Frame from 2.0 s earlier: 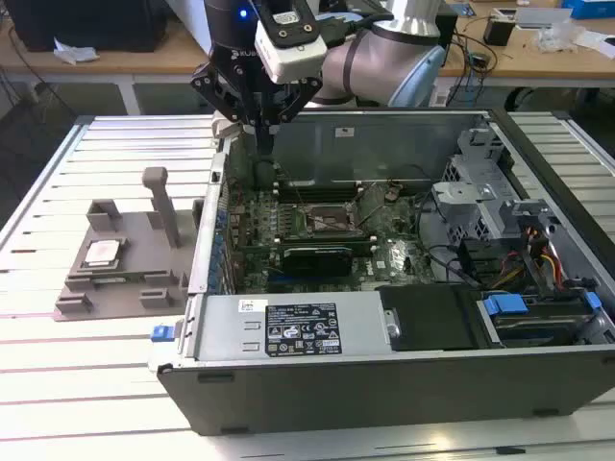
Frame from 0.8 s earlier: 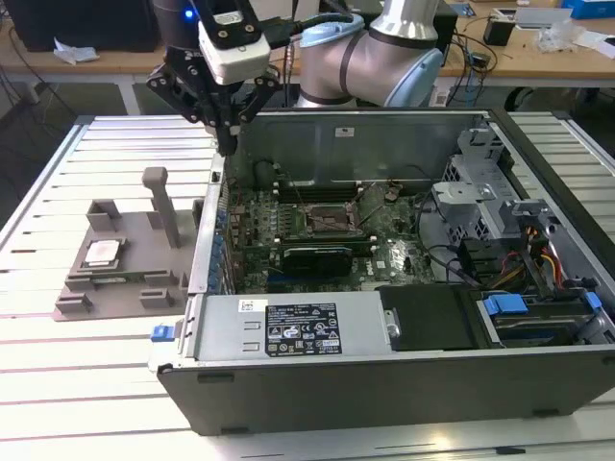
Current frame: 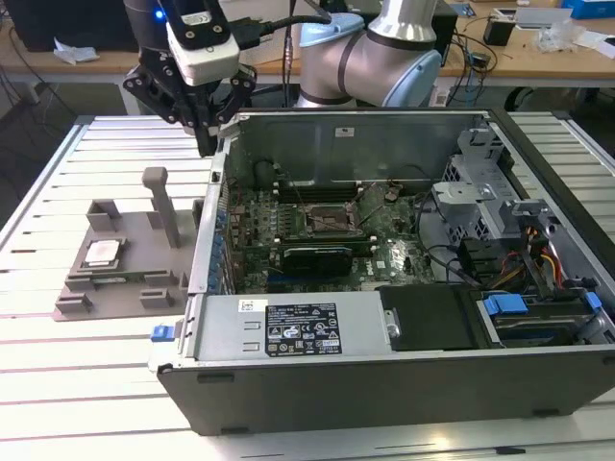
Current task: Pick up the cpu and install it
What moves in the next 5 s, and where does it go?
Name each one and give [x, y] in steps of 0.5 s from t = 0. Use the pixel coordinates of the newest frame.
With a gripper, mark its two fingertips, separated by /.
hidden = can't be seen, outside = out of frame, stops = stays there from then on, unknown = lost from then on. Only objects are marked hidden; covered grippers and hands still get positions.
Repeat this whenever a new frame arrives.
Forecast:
black two-finger gripper: [205, 156]/[210, 156] [195, 156]/[200, 156] [185, 156]/[190, 156] [168, 157]/[174, 157] [151, 157]/[157, 157] [132, 158]/[137, 158] [112, 160]/[118, 159] [94, 161]/[100, 160] [77, 162]/[82, 161] [64, 163]/[70, 162] [53, 164]/[59, 163]

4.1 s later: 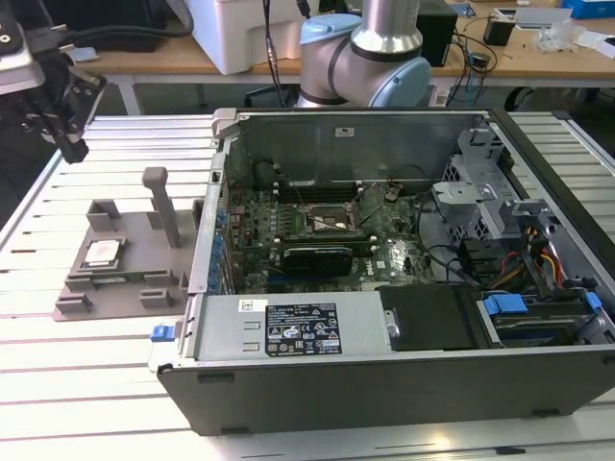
black two-finger gripper: [73, 162]/[79, 161] [62, 163]/[68, 162] [51, 164]/[56, 163] [39, 165]/[45, 164] [32, 165]/[38, 164] [32, 165]/[38, 164] [32, 165]/[37, 164] [16, 165]/[50, 163] [5, 165]/[59, 162] [6, 168]/[60, 164] [8, 169]/[61, 166]

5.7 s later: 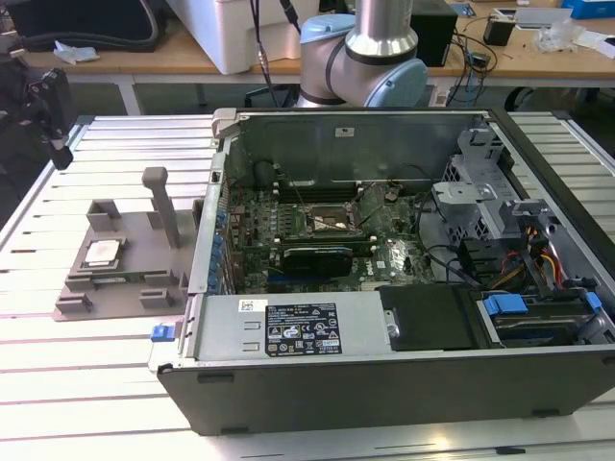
black two-finger gripper: [10, 172]/[62, 168] [13, 176]/[65, 173] [17, 180]/[68, 177] [20, 185]/[70, 182] [23, 188]/[73, 185] [27, 193]/[76, 190] [34, 197]/[83, 194] [41, 202]/[89, 199] [48, 206]/[95, 204] [53, 212]/[100, 209] [57, 217]/[102, 214]

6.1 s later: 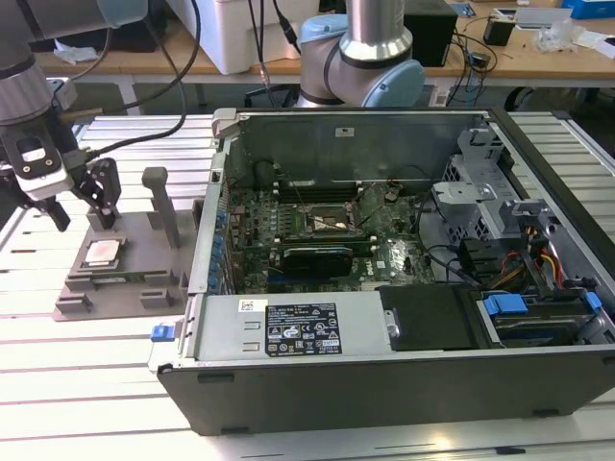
black two-finger gripper: [64, 229]/[108, 227] [66, 231]/[109, 229] [68, 235]/[110, 233] [70, 238]/[112, 236] [72, 240]/[114, 238] [74, 243]/[115, 241] [76, 246]/[117, 244] [78, 250]/[118, 248] [80, 253]/[120, 251] stops

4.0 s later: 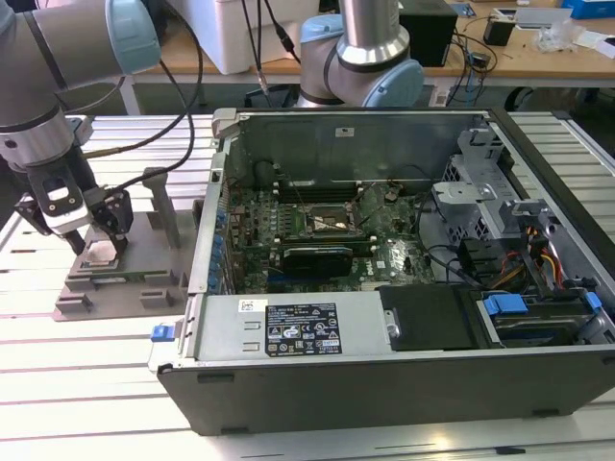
square silver CPU chip: [102, 252] [102, 252] [102, 252] [102, 252] [102, 252] [102, 252] [102, 252] [102, 252] [100, 249] [97, 245] [94, 238]

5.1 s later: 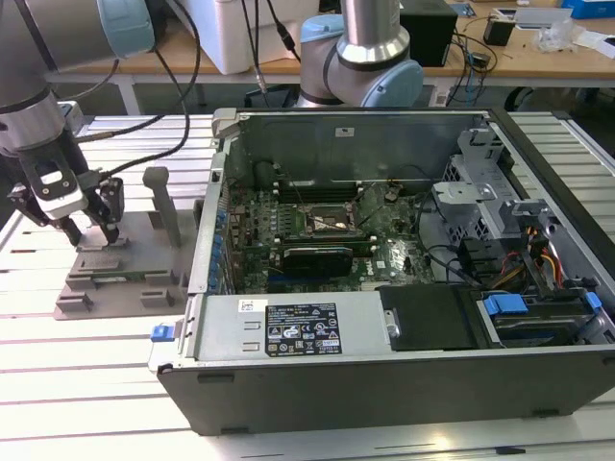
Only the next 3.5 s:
square silver CPU chip: [93, 237] [89, 230] [84, 222] [79, 213] [73, 204] [67, 191] [59, 176] [51, 165]
black two-finger gripper: [77, 244]/[111, 241] [72, 236]/[108, 234] [67, 228]/[104, 225] [61, 220]/[99, 217] [56, 211]/[94, 208] [48, 198]/[88, 195] [40, 184]/[80, 181] [32, 172]/[74, 169]

